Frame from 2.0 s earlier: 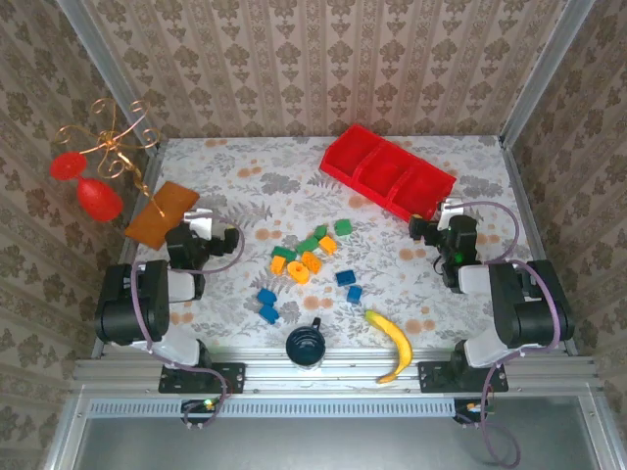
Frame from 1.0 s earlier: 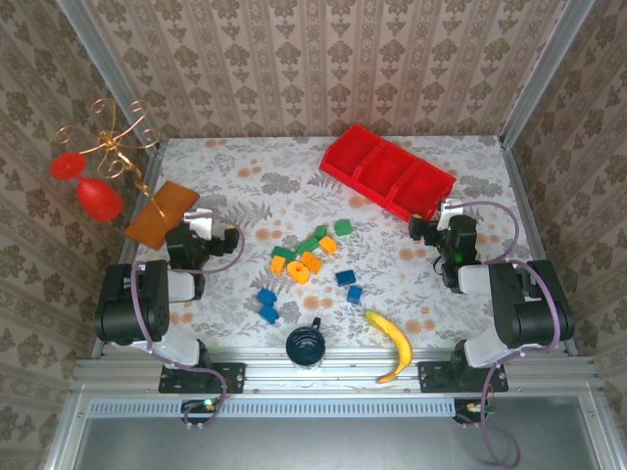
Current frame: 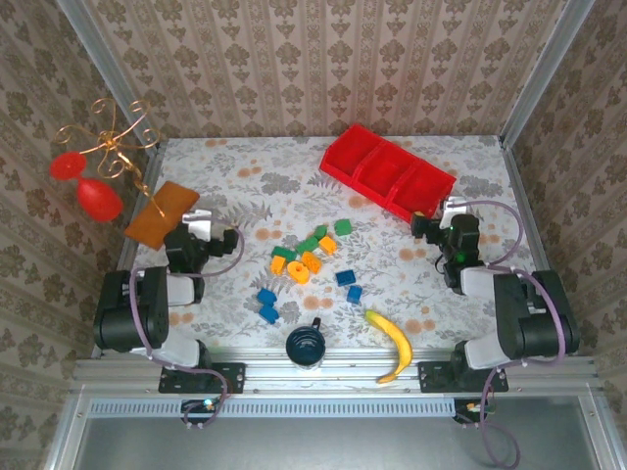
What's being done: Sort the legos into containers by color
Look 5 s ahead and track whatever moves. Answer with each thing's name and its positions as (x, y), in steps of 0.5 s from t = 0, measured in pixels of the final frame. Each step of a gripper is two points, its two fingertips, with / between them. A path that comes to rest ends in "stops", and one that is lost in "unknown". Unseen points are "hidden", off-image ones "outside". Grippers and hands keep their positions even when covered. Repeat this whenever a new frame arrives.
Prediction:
red three-compartment bin: (387, 175) (387, 175) (387, 175) (388, 176) (373, 177) (348, 179) (320, 181) stops
robot's left gripper: (199, 219)/(232, 224) (186, 210)/(222, 213) (182, 212)/(217, 207) (183, 213)/(217, 206) (190, 219)/(223, 211) (192, 219)/(225, 211) (191, 225)/(224, 216) (192, 236)/(223, 224) (216, 266)/(248, 257) (238, 296)/(266, 292) (250, 296)/(276, 294)
robot's right gripper: (420, 214)/(454, 214) (429, 199)/(464, 205) (394, 183)/(423, 189) (386, 185)/(409, 190) (383, 194)/(394, 196) (354, 196)/(363, 197) (336, 197)/(346, 198) (331, 188)/(350, 188) (351, 209)/(375, 210) (363, 230)/(398, 232) (367, 230)/(403, 233)

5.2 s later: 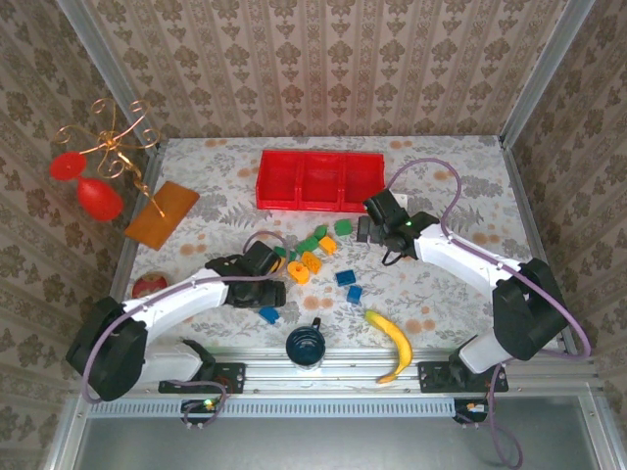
blue lego brick: hidden (264, 297) hidden hidden hidden hidden hidden (281, 181) stops
robot's left gripper: (252, 298)/(278, 298) (250, 296)/(272, 296) (249, 296)/(271, 295) (251, 296)/(265, 295) (251, 230)/(265, 228) (255, 175)/(268, 174) (267, 169)/(280, 169) (265, 166)/(285, 166) (253, 193)/(288, 194) (252, 276)/(287, 282) (253, 309)/(283, 316)
robot's right gripper: (368, 229)/(404, 232) (369, 228)/(404, 232) (369, 228)/(404, 232) (369, 228)/(405, 232) (373, 222)/(409, 227) (377, 226)/(413, 233) (379, 228)/(415, 235) stops

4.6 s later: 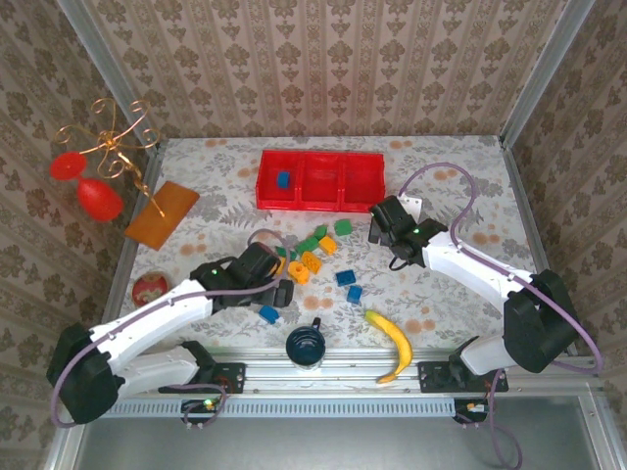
blue lego brick: (268, 313) hidden hidden hidden hidden hidden hidden hidden hidden hidden (276, 190)
robot's left gripper: (250, 284)/(285, 291) (253, 310)/(282, 317) (247, 307)/(271, 310) (251, 308)/(268, 309) (252, 308)/(266, 308) (251, 293)/(266, 293) (241, 265)/(255, 263) (249, 218)/(263, 216) (262, 183)/(275, 182) (270, 177)/(282, 176) (266, 176)/(285, 175)
robot's right gripper: (382, 229)/(418, 235) (382, 229)/(419, 235) (382, 229)/(418, 236) (382, 230)/(418, 236) (383, 228)/(419, 235) (386, 229)/(422, 237) (390, 229)/(426, 237) (392, 231)/(428, 239) (393, 232)/(430, 240) (379, 238)/(415, 244) (353, 245)/(388, 246)

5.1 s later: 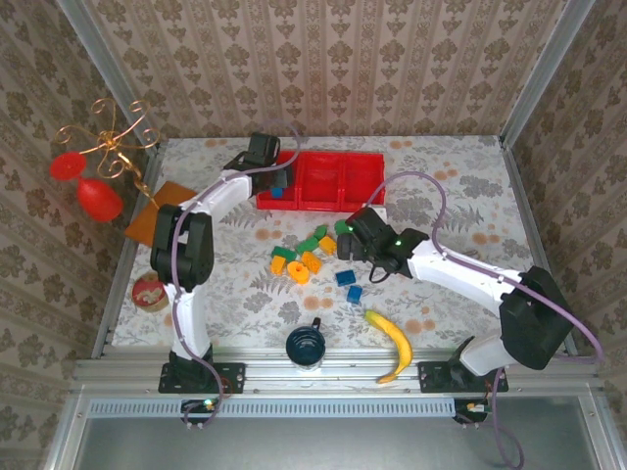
robot's left gripper: (266, 176)/(286, 175) (245, 175)/(277, 170) (221, 210)/(255, 202) (214, 216)/(248, 207) (215, 217)/(249, 208) stops
robot's right gripper: (346, 245)/(380, 245) (321, 251)/(345, 248) (310, 258)/(329, 256) (309, 261)/(324, 259) (311, 263)/(324, 262) (315, 263)/(321, 262) (322, 257)/(329, 256) (332, 229)/(339, 229) (335, 198)/(342, 198) (329, 182)/(335, 182) (321, 180)/(327, 179)

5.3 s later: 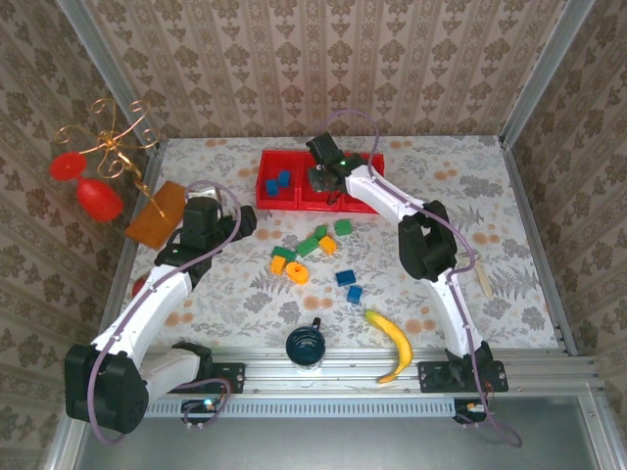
robot's left gripper: (213, 222)/(246, 212) (213, 225)/(246, 216) (229, 246)/(264, 241) (246, 258)/(278, 255) (257, 259)/(284, 257) (260, 263)/(283, 262) (263, 263)/(284, 262) (262, 263)/(283, 264) (261, 265)/(280, 265) (261, 268)/(276, 268) (259, 265)/(269, 265)
robot's right gripper: (319, 180)/(326, 179) (313, 184)/(328, 181) (325, 192)/(352, 187) (348, 233)/(382, 227) (357, 242)/(392, 236) (358, 242)/(393, 237) (360, 238)/(395, 234) (361, 232)/(397, 235) (348, 229)/(385, 233) (325, 239)/(362, 239) (324, 241)/(361, 241)

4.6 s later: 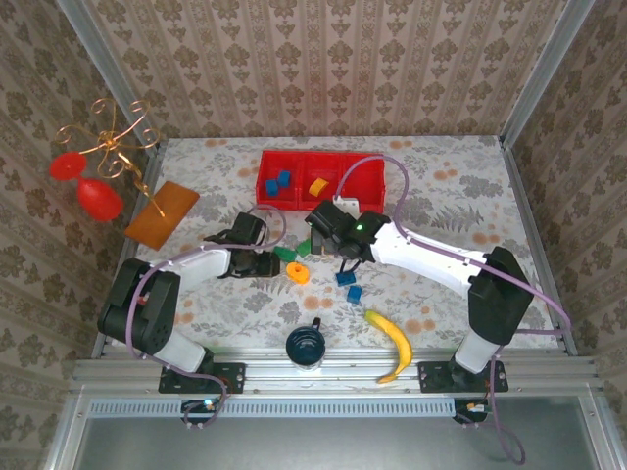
robot's left gripper: (259, 268)/(274, 268) (260, 260)/(269, 260) (286, 187)/(295, 187) (315, 179)/(323, 179) (316, 177)/(327, 178) (308, 176)/(326, 177) (259, 173)/(288, 170) (245, 181)/(276, 177) (240, 183)/(271, 181) (239, 193)/(270, 191) (237, 194)/(268, 192)
robot's right gripper: (324, 240)/(361, 240) (325, 243)/(362, 243) (335, 252)/(371, 250) (332, 252)/(369, 251) (316, 257)/(351, 253) (314, 258)/(349, 254) (317, 247)/(351, 247) (324, 234)/(357, 236) (337, 227)/(365, 229) (338, 224)/(364, 225) (332, 224)/(356, 224)

